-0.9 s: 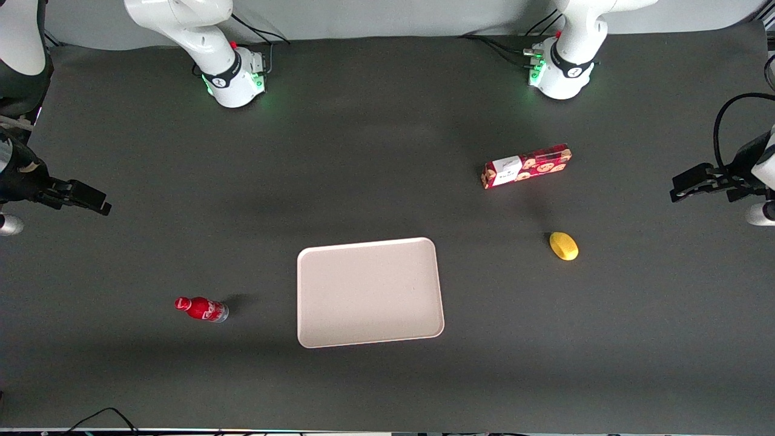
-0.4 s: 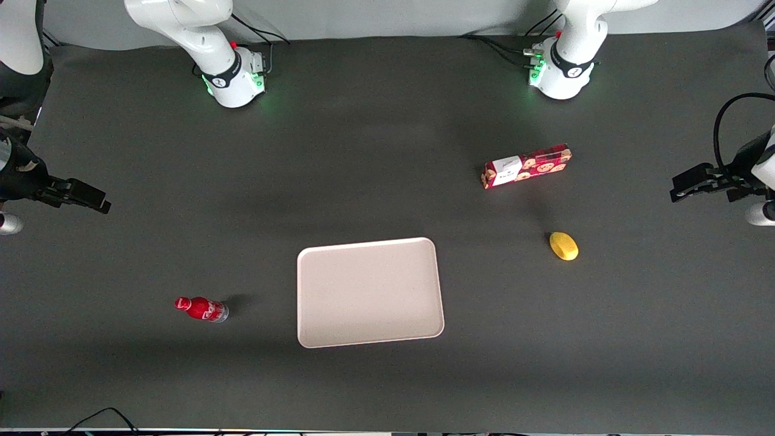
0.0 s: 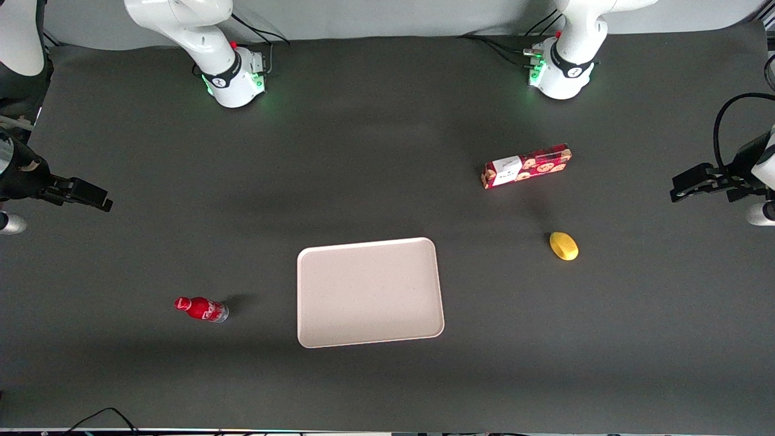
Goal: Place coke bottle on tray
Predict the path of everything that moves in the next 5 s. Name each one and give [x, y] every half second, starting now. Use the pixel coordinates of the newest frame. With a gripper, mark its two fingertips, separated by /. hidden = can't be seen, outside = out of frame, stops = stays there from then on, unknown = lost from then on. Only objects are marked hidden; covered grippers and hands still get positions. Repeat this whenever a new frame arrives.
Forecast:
red coke bottle: [203, 310] [203, 310] [203, 310] [203, 310] [203, 310] [203, 310] [202, 308] [192, 297] [183, 285] [169, 268] [215, 261]
gripper: [67, 202]/[110, 208] [95, 235]/[136, 240] [136, 279]/[174, 281] [159, 299]/[195, 300] [168, 310]/[203, 310] [171, 311]/[206, 312] [177, 312]/[205, 311] [185, 312]/[198, 312] [175, 306]/[189, 304] [136, 266]/[153, 264] [187, 262]/[203, 261]

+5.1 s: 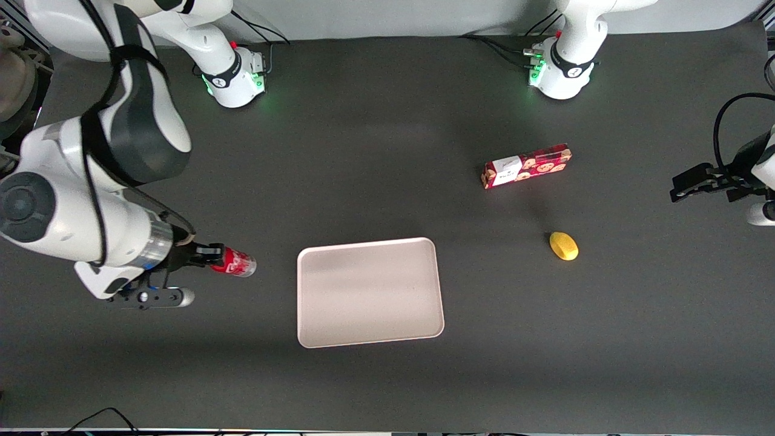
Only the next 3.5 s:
red coke bottle: [231, 262] [280, 293] [294, 299] [305, 302] stops
gripper: [211, 263]/[228, 262] [264, 293]/[279, 294] [279, 303]/[294, 304] [290, 304]/[304, 305] [285, 304]/[309, 306] [278, 304]/[314, 306] [226, 283]/[268, 284] [97, 210]/[143, 215]

